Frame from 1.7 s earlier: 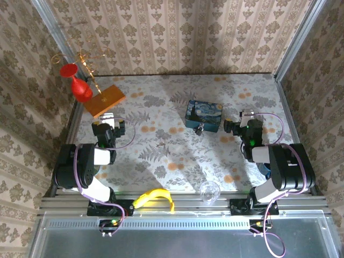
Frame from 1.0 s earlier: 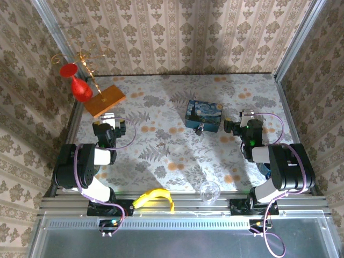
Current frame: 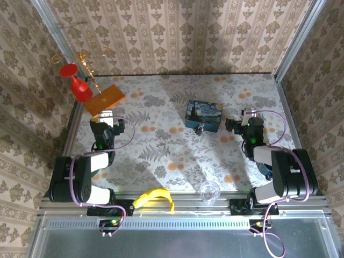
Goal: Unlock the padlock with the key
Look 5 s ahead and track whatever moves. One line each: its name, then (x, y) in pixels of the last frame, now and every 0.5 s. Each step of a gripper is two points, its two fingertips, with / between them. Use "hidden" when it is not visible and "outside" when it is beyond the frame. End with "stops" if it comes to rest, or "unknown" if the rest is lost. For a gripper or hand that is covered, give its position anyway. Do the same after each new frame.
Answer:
robot's left gripper: (99, 118)/(118, 117) (98, 120)/(119, 117) (102, 134)/(121, 128) (107, 138)/(124, 131) (112, 137)/(128, 132) (112, 138)/(129, 132) (112, 139)/(129, 133) (112, 139)/(129, 133) (114, 139)/(130, 132) (125, 135)/(137, 128) (144, 129)/(149, 126)
robot's right gripper: (230, 118)/(249, 118) (222, 116)/(242, 115) (177, 138)/(189, 130) (163, 148)/(170, 141) (163, 146)/(169, 140) (161, 144)/(167, 139) (161, 145)/(165, 141) (163, 145)/(165, 143) (167, 144)/(167, 144) (169, 136)/(169, 136) (165, 133)/(165, 133)

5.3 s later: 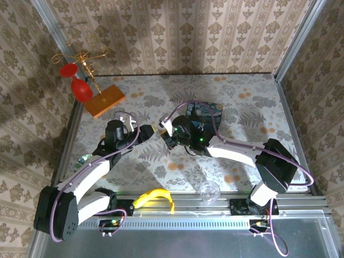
small silver key: (160, 132) (160, 131) (160, 131) (161, 131) (161, 131) (162, 130) hidden (167, 127) hidden hidden hidden
robot's left gripper: (150, 130)/(155, 128) (156, 128)/(159, 126) (160, 126)/(160, 126) (157, 123)/(158, 123) (162, 124)/(162, 124) (163, 122)/(163, 122) (164, 123)/(164, 123) (160, 119)/(163, 123) (152, 116)/(156, 116) (160, 121)/(164, 120) (163, 119)/(167, 118)
robot's right gripper: (163, 133)/(163, 133) (163, 134)/(163, 134) (163, 135)/(163, 135) (163, 137)/(170, 131) (164, 133)/(168, 127) (163, 132)/(164, 129) (162, 132)/(162, 132) (165, 130)/(165, 130) (172, 127)/(172, 127) stops

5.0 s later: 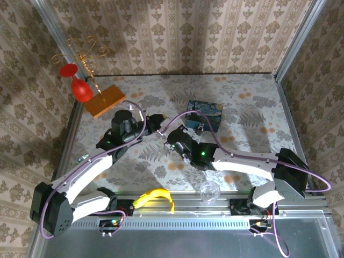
robot's left gripper: (163, 119)/(167, 118) (164, 123)/(167, 121) (167, 121)/(167, 121) (167, 123)/(167, 123) (168, 125)/(168, 125) (171, 127)/(171, 127) (172, 127)/(172, 127) stops
robot's right gripper: (170, 128)/(170, 128) (171, 128)/(171, 128) (171, 128)/(171, 128) (168, 134)/(176, 127) (181, 132)/(188, 127) (174, 137)/(177, 132) (170, 137)/(172, 134) (169, 136)/(170, 134) (169, 136)/(170, 134) (170, 135)/(171, 133) (171, 134)/(171, 134)

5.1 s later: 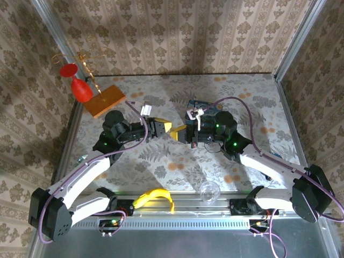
small silver key: (170, 131) (187, 123) (220, 134) hidden hidden hidden hidden (206, 123) (215, 132) (221, 137) (223, 140)
blue Starry Night tin box: (204, 116) (204, 116) (204, 116) (204, 116) (203, 115) (196, 116) (187, 118) (182, 121) (181, 121) (182, 119) (183, 118)
small metal padlock: hidden hidden (199, 130) (199, 130) (199, 129) (195, 130) (189, 132) (186, 135) (186, 135) hidden hidden
robot's left gripper: (171, 124)/(172, 124) (159, 114)/(168, 117) (166, 120)/(180, 119) (180, 118)/(194, 116) (185, 116)/(197, 115) (181, 116)/(193, 114) (171, 124)/(184, 122) (164, 131)/(179, 129) (172, 138)/(187, 138) (180, 137)/(195, 136) (180, 133)/(194, 132)
robot's right gripper: (171, 134)/(171, 134) (185, 126)/(185, 126) (222, 124)/(222, 124) (233, 123)/(233, 123) (227, 117)/(227, 117) (218, 114)/(218, 114) (207, 113)/(207, 113) (203, 116)/(203, 116) (217, 125)/(217, 125) (223, 128)/(223, 128) (224, 130)/(224, 130)

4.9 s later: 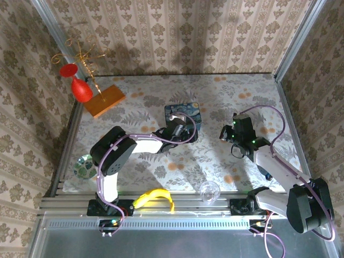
small silver key: (223, 140) (223, 140) (224, 141) (224, 141) (224, 141) (223, 143) hidden (213, 141) (203, 145) (200, 144) (198, 144)
robot's left gripper: (181, 133)/(195, 133) (181, 133)/(192, 133) (181, 132)/(191, 133) (181, 133)/(191, 133) (182, 131)/(189, 132) (182, 132)/(188, 133) (182, 132)/(188, 133) (190, 136)/(195, 135) (192, 136)/(197, 135) stops
robot's right gripper: (224, 130)/(224, 130) (224, 131)/(224, 131) (225, 131)/(225, 131) (225, 132)/(225, 132) (225, 132)/(225, 132) (224, 134)/(224, 134) (223, 136)/(223, 136) (213, 145)/(213, 145) (203, 150)/(203, 150) (202, 148)/(202, 148) (199, 147)/(199, 147)

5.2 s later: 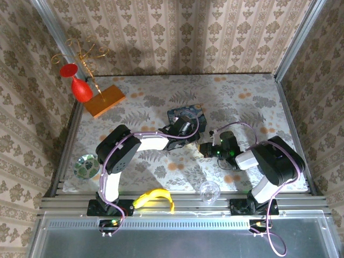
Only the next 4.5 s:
robot's right gripper: (199, 147)/(199, 147) (198, 145)/(198, 145) (199, 144)/(199, 144) (199, 144)/(199, 144) (199, 139)/(199, 139) (200, 140)/(200, 140) (200, 143)/(200, 143) (201, 144)/(201, 144) (200, 141)/(200, 141) (199, 141)/(199, 141)

